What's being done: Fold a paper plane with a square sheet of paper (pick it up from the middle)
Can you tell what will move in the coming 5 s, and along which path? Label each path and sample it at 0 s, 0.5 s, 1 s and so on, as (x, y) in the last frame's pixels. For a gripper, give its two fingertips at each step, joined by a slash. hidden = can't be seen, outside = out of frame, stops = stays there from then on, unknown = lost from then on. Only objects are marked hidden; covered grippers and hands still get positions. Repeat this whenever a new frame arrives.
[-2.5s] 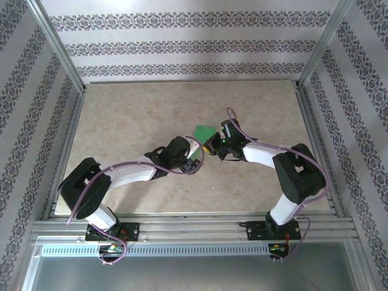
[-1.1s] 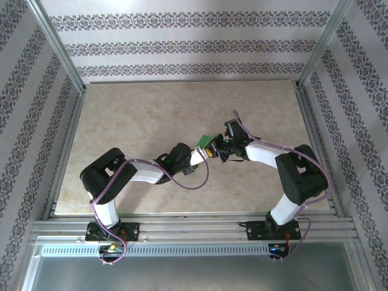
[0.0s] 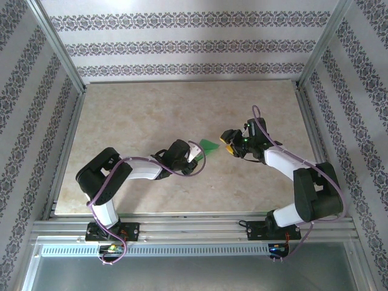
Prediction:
robot's left gripper: (195, 162)/(195, 162) (193, 163)/(195, 165) (193, 164)/(196, 166) (194, 163)/(196, 165) (194, 163)/(196, 165) (194, 163)/(195, 165) (193, 155)/(199, 163) (193, 161)/(199, 168) (194, 166)/(197, 171) (194, 166)/(196, 168) (193, 166)/(194, 167)
robot's right gripper: (221, 139)/(226, 147) (212, 143)/(216, 149) (211, 146)/(215, 152) (205, 152)/(210, 161) (207, 154)/(208, 157) (204, 157)/(206, 162) (205, 160)/(206, 161) (206, 163)/(207, 163) (206, 161)/(206, 161) (206, 161)/(207, 162) (212, 145)/(216, 154)

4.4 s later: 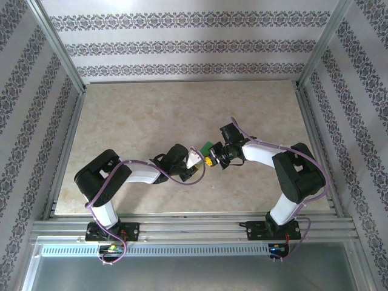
robot's right gripper: (206, 161)/(206, 162) (209, 148)/(214, 157) (216, 146)/(222, 154) (212, 147)/(213, 149) (204, 155)/(205, 156) (202, 154)/(203, 156) (201, 154)/(202, 156) (200, 154)/(201, 155) (200, 153)/(201, 154) (201, 153)/(203, 155) (207, 151)/(209, 154)

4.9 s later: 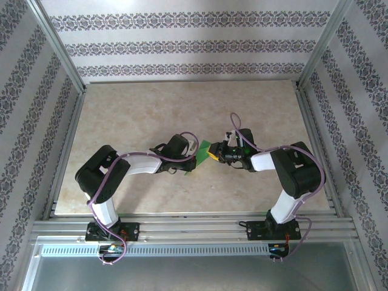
robot's left gripper: (195, 165)/(195, 165) (196, 164)/(196, 164) (196, 165)/(197, 165) (196, 165)/(197, 165) (196, 165)/(197, 165) (196, 165)/(197, 165) (196, 165)/(197, 165) (194, 167)/(198, 167) (192, 170)/(194, 170) (189, 159)/(193, 159) (196, 166)/(196, 166)
robot's right gripper: (207, 151)/(209, 154) (202, 153)/(204, 155) (201, 152)/(203, 154) (204, 155)/(206, 157) (202, 154)/(205, 156) (202, 156)/(204, 158) (203, 158)/(204, 159) stops

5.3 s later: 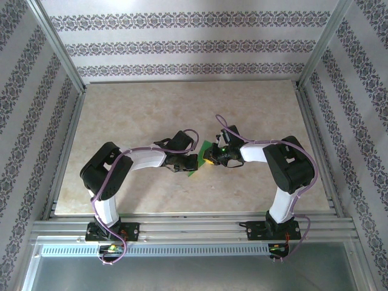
robot's left gripper: (196, 169)/(197, 169) (196, 169)/(196, 169) (196, 171)/(196, 171) (192, 175)/(192, 175) (186, 183)/(186, 183) (193, 166)/(194, 166) (196, 167)/(197, 167) stops
robot's right gripper: (204, 159)/(205, 160) (204, 159)/(205, 160) (204, 159)/(205, 160) (204, 159)/(205, 160) (204, 159)/(205, 160) (204, 159)/(205, 160) (203, 158)/(205, 159) (204, 151)/(205, 152) (203, 156)/(205, 157) (214, 143)/(215, 144) (218, 133)/(220, 133)

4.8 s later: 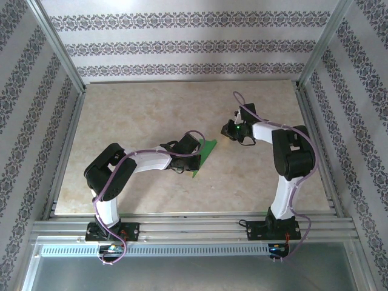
robot's left gripper: (197, 167)/(197, 167) (196, 167)/(197, 167) (196, 167)/(197, 167) (197, 167)/(197, 167) (194, 154)/(200, 154) (153, 157)/(171, 154) (147, 159)/(167, 154) (149, 161)/(168, 156) (151, 160)/(170, 155) (150, 153)/(169, 147) (156, 152)/(171, 146)
robot's right gripper: (222, 133)/(223, 134) (209, 149)/(210, 150) (213, 142)/(214, 143) (223, 128)/(225, 129) (219, 141)/(225, 144) (209, 154)/(218, 156) (199, 149)/(208, 151) (201, 151)/(209, 151) (209, 153)/(212, 154) (202, 143)/(202, 143) (185, 147)/(185, 147)

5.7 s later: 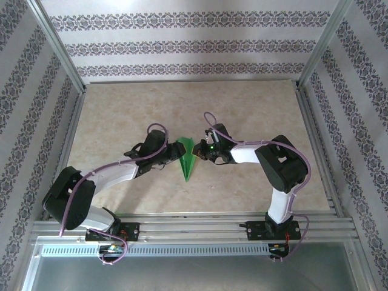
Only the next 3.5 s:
robot's left gripper: (176, 154)/(184, 150) (175, 157)/(179, 155) (176, 157)/(176, 157) (172, 160)/(172, 160) (168, 155)/(174, 152) (182, 158)/(189, 156) (181, 160)/(190, 158) (185, 163)/(193, 162)

